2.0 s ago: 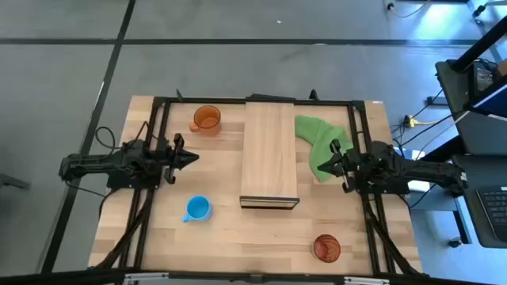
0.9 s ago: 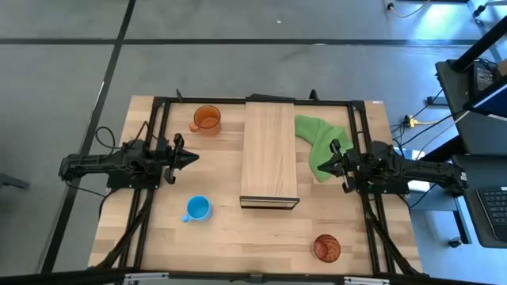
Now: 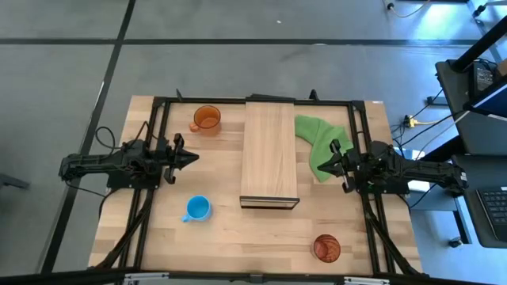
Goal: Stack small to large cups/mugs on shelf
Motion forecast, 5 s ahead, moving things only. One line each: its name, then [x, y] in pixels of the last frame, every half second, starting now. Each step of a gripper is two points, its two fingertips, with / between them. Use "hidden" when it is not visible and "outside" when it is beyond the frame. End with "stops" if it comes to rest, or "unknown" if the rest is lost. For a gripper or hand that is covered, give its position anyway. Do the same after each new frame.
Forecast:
robot's right gripper: [318, 168]/[318, 167] [320, 167]/[319, 166] [349, 143]/[348, 143] [351, 126]/[350, 126] [341, 138]/[340, 138] [348, 142]/[345, 140] [342, 181]/[340, 174] [349, 221]/[348, 213] [331, 236]/[331, 227] [328, 239]/[330, 228] [330, 241]/[332, 230]

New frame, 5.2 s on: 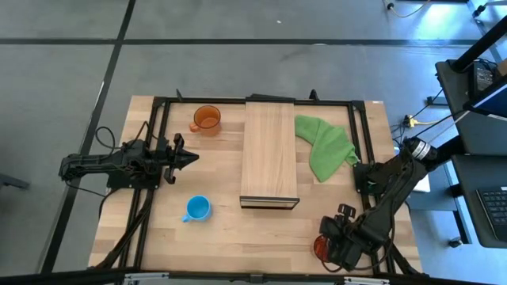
red translucent cup: [326, 249] [317, 206] [308, 163] [297, 126] [278, 114] [274, 114] stops
robot's left gripper: [199, 157]/[198, 157] [199, 157]/[198, 157] [199, 157]/[198, 157] [199, 157]/[198, 157] [199, 157]/[198, 157] [199, 157]/[198, 157] [199, 157]/[198, 157] [199, 157]/[198, 157] [198, 153]/[198, 154] [193, 148]/[193, 149] [171, 133]/[171, 134]
robot's right gripper: [329, 239]/[332, 228] [325, 224]/[326, 223] [328, 184]/[328, 183] [306, 114]/[307, 113] [287, 106]/[287, 106] [282, 109]/[282, 108] [277, 107]/[282, 103] [257, 86]/[261, 79] [248, 90]/[251, 82] stops

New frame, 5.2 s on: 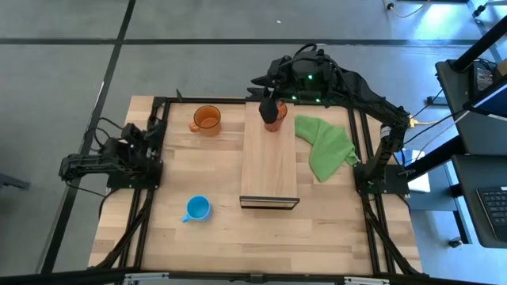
robot's left gripper: [165, 121]/[165, 121] [183, 127]/[183, 127] [194, 115]/[194, 115] [196, 98]/[197, 99] [202, 99]/[205, 104] [206, 105]/[206, 110] [205, 105]/[205, 110] [205, 110]/[205, 115] [206, 112]/[206, 115] [208, 110]/[208, 110] [208, 118]/[208, 118]
robot's right gripper: [248, 89]/[251, 82] [248, 89]/[252, 82] [248, 88]/[252, 81] [255, 99]/[259, 93] [256, 100]/[260, 94] [257, 103]/[261, 97] [258, 106]/[262, 100] [259, 107]/[263, 101] [259, 107]/[263, 101] [259, 106]/[263, 100] [264, 94]/[269, 88]

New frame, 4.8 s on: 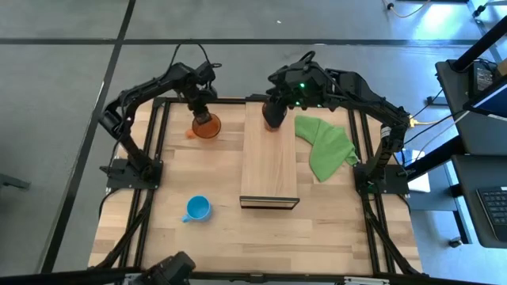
orange mug: [205, 127] [212, 131] [239, 146] [261, 147] [264, 147] [267, 146] stops
robot's left gripper: [205, 118]/[205, 118] [211, 120]/[212, 120] [240, 132]/[240, 133] [263, 134]/[263, 135] [270, 132]/[270, 133] [272, 127]/[272, 128] [274, 126]/[274, 129] [269, 131]/[269, 133] [258, 125]/[258, 125] [248, 134]/[248, 134] [249, 133]/[249, 133]
robot's right gripper: [261, 99]/[266, 93] [268, 88]/[274, 83] [278, 70]/[284, 67] [288, 50]/[294, 49] [290, 55]/[295, 54] [290, 55]/[295, 54] [289, 56]/[295, 55] [290, 57]/[295, 56] [281, 109]/[283, 104] [294, 138]/[299, 133] [265, 161]/[270, 156]

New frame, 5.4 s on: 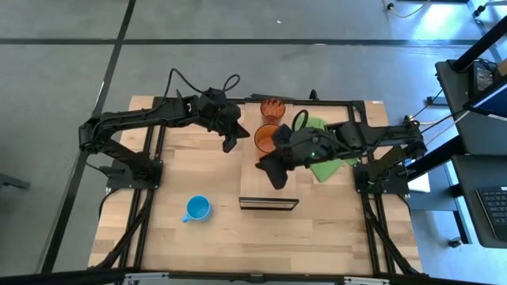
robot's left gripper: [250, 135]/[250, 135] [250, 133]/[250, 134] [250, 130]/[251, 130] [255, 132]/[255, 132] [257, 130]/[257, 131] [259, 136]/[259, 136] [252, 131]/[252, 132] [243, 152]/[243, 152] [249, 169]/[249, 169] [261, 174]/[261, 174] [264, 170]/[264, 170]
robot's right gripper: [256, 166]/[259, 161] [258, 167]/[260, 164] [273, 170]/[273, 170] [277, 165]/[278, 165] [266, 158]/[266, 158] [259, 154]/[260, 154] [269, 141]/[270, 141] [287, 130]/[287, 130] [292, 122]/[292, 121] [295, 119]/[295, 119] [293, 124]/[293, 124]

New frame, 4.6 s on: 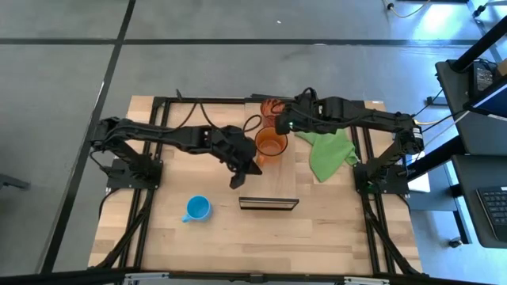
robot's left gripper: [262, 173]/[262, 173] [264, 170]/[264, 170] [261, 167]/[261, 167] [256, 165]/[256, 165] [252, 161]/[252, 161] [253, 159]/[253, 159] [247, 155]/[247, 155] [245, 145]/[245, 145] [240, 145]/[240, 145] [222, 152]/[222, 152] [187, 167]/[187, 168]
robot's right gripper: [295, 119]/[295, 119] [292, 125]/[293, 125] [287, 131]/[287, 131] [286, 135]/[286, 135] [289, 146]/[289, 146] [290, 144]/[291, 144] [296, 142]/[298, 141] [295, 141]/[298, 140] [300, 142]/[302, 141] [284, 141]/[286, 140] [281, 143]/[286, 141]

